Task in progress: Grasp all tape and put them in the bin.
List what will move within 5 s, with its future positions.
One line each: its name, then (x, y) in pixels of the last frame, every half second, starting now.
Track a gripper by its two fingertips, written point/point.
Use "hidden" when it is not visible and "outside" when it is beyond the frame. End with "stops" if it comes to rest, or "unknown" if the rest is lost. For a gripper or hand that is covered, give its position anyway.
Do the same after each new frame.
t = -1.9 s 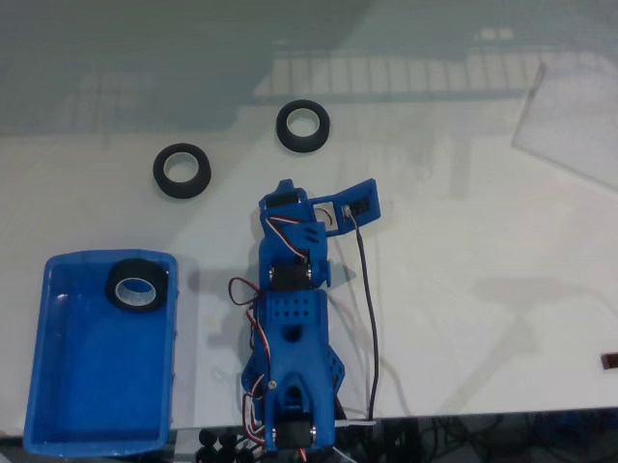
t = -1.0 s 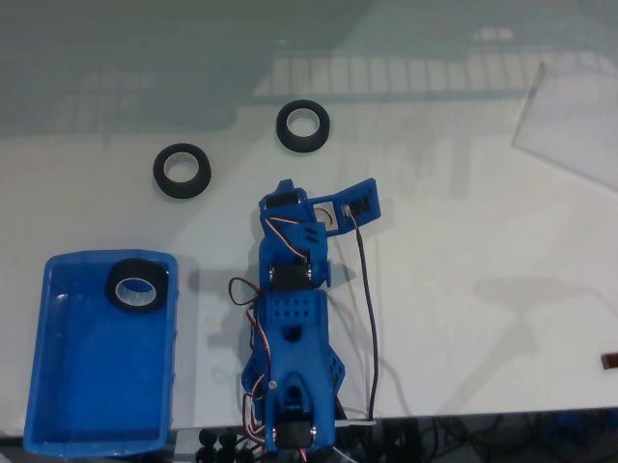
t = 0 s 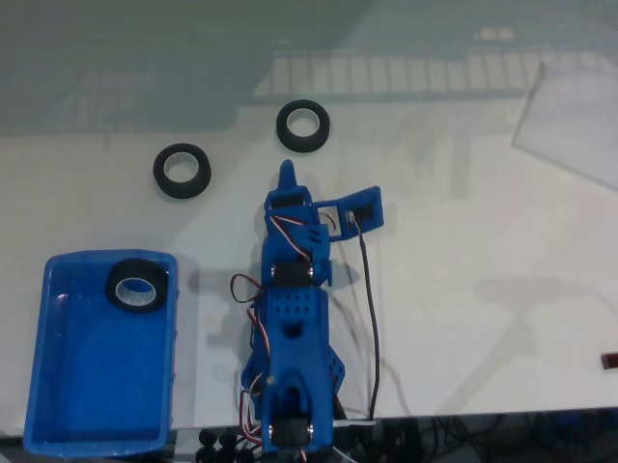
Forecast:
black tape roll: (303, 126) (303, 126) (303, 126) hidden hidden hidden hidden (84, 254) (96, 316) (104, 355) (106, 360)
gripper: (294, 197)/(293, 172) (307, 158)/(308, 123) (305, 161)/(306, 129) (306, 160)/(307, 131) (308, 160)/(309, 144) (313, 153)/(314, 148) (231, 147)/(230, 141) (124, 245)/(119, 240) (132, 333)/(125, 331) (124, 328)/(83, 318) (184, 221)/(158, 189)

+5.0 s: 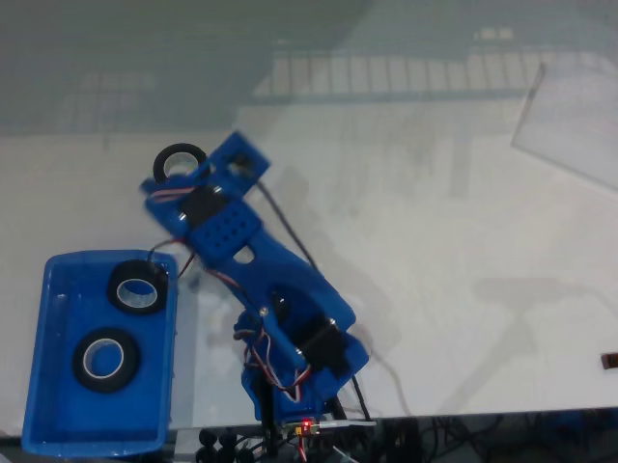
black tape roll: (182, 171) (182, 171) (182, 171) (182, 171) (172, 175) (147, 187) (123, 198) (99, 274) (96, 350) (112, 357) (112, 357)
gripper: (184, 221)/(158, 189) (218, 203)/(199, 170) (210, 197)/(193, 168) (201, 202)/(184, 176) (197, 195)/(191, 186) (193, 182)/(190, 178) (165, 194)/(161, 189) (103, 299)/(96, 298) (127, 344)/(119, 344) (122, 344)/(73, 345) (129, 247)/(84, 227)

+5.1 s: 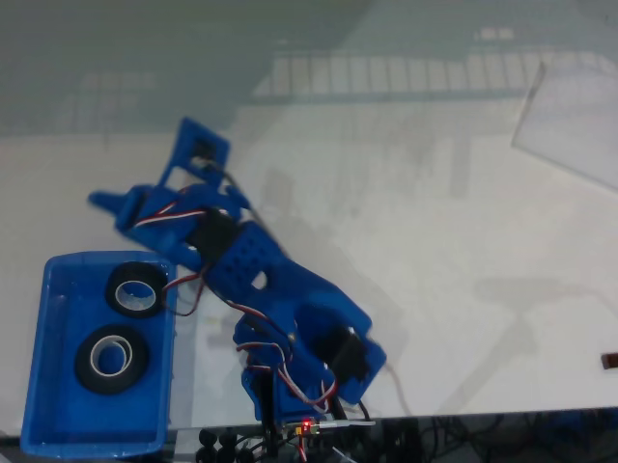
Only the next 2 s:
gripper: (144, 219)/(104, 193) (251, 171)/(240, 137) (287, 189)/(284, 178) (290, 199)/(290, 199) (290, 199)/(290, 199)

